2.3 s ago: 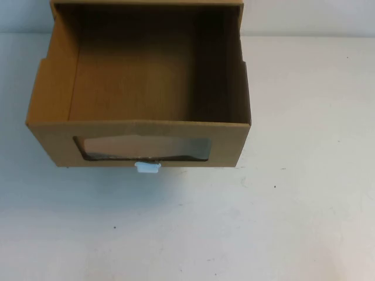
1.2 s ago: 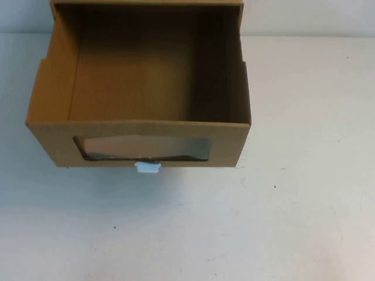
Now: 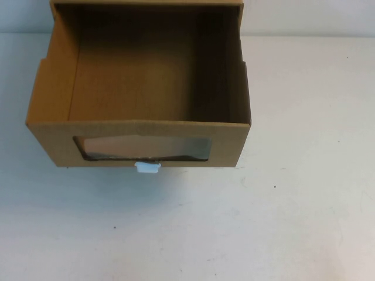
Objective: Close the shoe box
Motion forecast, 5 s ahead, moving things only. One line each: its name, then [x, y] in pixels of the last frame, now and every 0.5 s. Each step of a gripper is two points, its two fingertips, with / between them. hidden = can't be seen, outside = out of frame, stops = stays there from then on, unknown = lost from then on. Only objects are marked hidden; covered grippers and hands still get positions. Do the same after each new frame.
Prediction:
brown cardboard shoe box drawer: [142, 89] [142, 89] [142, 89] [142, 89] [142, 89] [142, 89] [142, 89] [142, 89] [142, 86] [142, 84] [142, 81]
robot's left gripper: outside outside [3, 196]/[3, 196] outside outside outside stops
robot's right gripper: outside outside outside outside outside outside outside [372, 197]/[372, 197] [218, 168]/[218, 168] [133, 139]/[133, 139] [127, 118]/[127, 118]

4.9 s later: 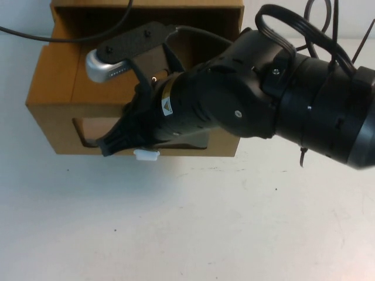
brown cardboard shoe box drawer: [142, 82] [143, 79] [144, 76] [146, 69] [146, 62] [147, 61] [147, 58] [148, 51] [148, 47] [149, 45] [148, 41]
robot's right gripper: [126, 124]/[126, 124] [128, 141]/[128, 141] [133, 116]/[133, 116] [165, 87]/[165, 87] [163, 78]/[163, 78] [138, 63]/[138, 63] [146, 47]/[146, 47] [154, 31]/[154, 31] [156, 25]/[156, 25] [156, 40]/[156, 40] [215, 11]/[215, 11]

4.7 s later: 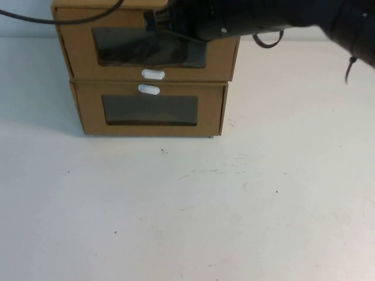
robot's right gripper: [162, 22]/[162, 22] [286, 17]/[286, 17] outside outside outside outside outside outside outside stops

